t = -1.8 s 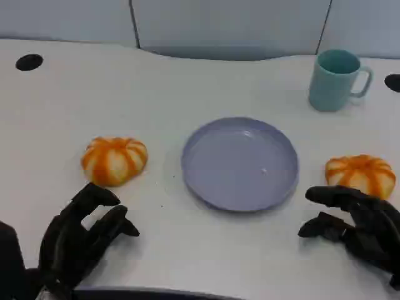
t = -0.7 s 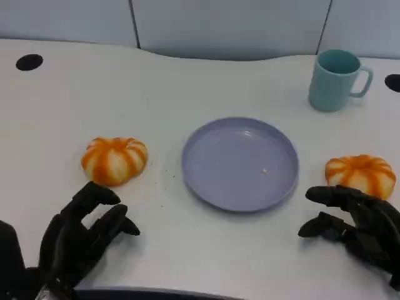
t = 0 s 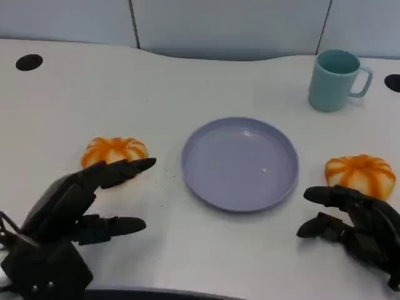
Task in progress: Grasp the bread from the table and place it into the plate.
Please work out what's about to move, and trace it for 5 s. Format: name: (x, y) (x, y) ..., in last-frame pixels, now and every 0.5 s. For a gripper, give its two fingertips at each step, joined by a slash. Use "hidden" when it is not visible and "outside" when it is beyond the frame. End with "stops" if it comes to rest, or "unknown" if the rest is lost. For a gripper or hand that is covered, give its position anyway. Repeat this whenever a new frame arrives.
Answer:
orange striped bread roll: (114, 161) (114, 161) (114, 161) (114, 161) (114, 161) (114, 161) (114, 161) (114, 163) (114, 164) (115, 162) (121, 148)
left gripper: (145, 224)/(155, 161) (138, 199)/(149, 133) (131, 174)/(144, 106) (112, 167)/(127, 107) (114, 186)/(117, 133) (118, 193)/(121, 141) (124, 187)/(134, 145) (123, 186)/(134, 149) (122, 185)/(134, 150) (121, 181)/(134, 148) (126, 168)/(139, 138)

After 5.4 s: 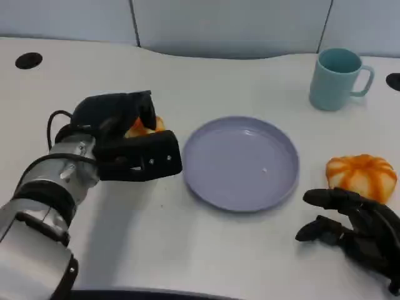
orange striped bread roll: (135, 132) (164, 109) (212, 98) (234, 118) (235, 141) (229, 159) (226, 173) stops
left gripper: (139, 152)/(152, 128) (168, 130)/(179, 107) (214, 120)/(226, 96) (234, 139)/(249, 117) (234, 160)/(252, 139) (226, 177)/(248, 153) (224, 181)/(249, 150) (227, 169)/(252, 123) (231, 151)/(248, 92) (202, 133)/(218, 76) (180, 117)/(179, 81)

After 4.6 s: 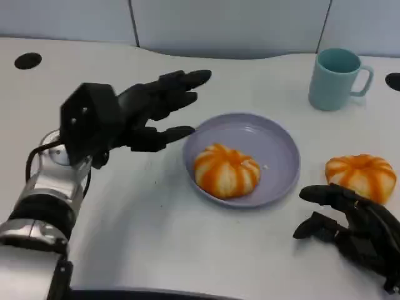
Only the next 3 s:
left gripper: (194, 130)/(211, 74) (176, 114)/(171, 82) (171, 156)/(147, 116) (159, 197)/(137, 153) (150, 216)/(130, 171) (149, 234)/(136, 189) (147, 251)/(142, 208)
right gripper: (294, 236)/(300, 194) (296, 235)/(302, 194) (295, 236)/(301, 195) (296, 236)/(302, 194) (297, 238)/(303, 196) (299, 239)/(305, 197) (301, 240)/(307, 199)

